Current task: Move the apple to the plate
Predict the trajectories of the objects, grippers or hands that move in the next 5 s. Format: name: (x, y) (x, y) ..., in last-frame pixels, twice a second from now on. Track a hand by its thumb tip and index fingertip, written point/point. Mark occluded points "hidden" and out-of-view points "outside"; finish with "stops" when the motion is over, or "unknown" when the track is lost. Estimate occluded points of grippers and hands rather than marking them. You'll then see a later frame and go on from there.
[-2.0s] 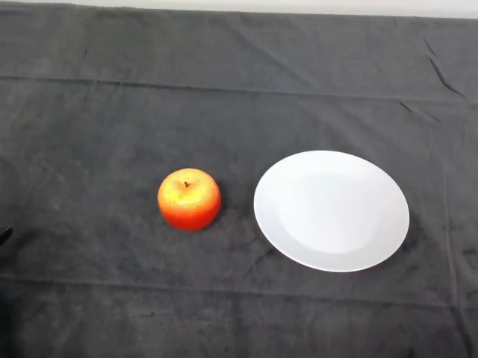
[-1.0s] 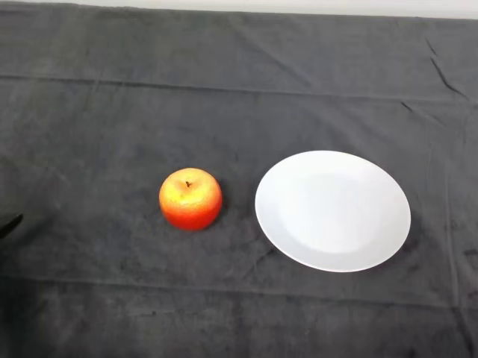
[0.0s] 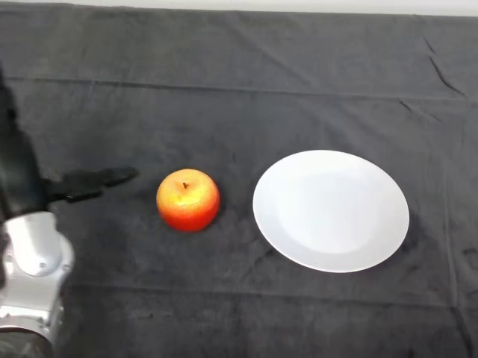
red and yellow apple: (189, 199) (189, 199) (189, 199) (189, 199) (189, 199) (188, 196) (199, 159) (255, 168) (286, 175) (305, 192) (312, 211)
black robot hand: (137, 172)/(0, 54) (198, 213)/(99, 73) (219, 242)/(144, 101) (223, 256)/(152, 124) (219, 225)/(209, 166) (220, 222)/(210, 162) (232, 184)/(223, 123) (285, 198)/(285, 134) (312, 207)/(318, 144) (330, 227)/(341, 162) (335, 246)/(349, 183)

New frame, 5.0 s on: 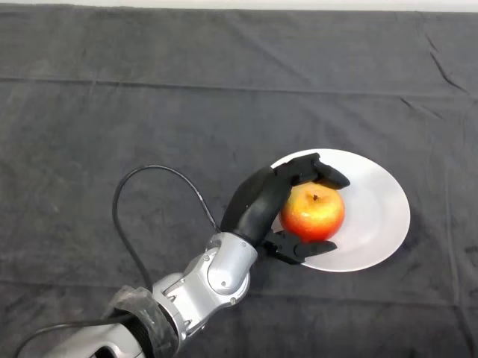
black robot hand: (335, 246)/(349, 183) (336, 262)/(335, 135) (300, 234)/(277, 84) (225, 138)/(128, 0) (101, 157)/(0, 37) (4, 133)/(0, 37) outside outside outside outside outside

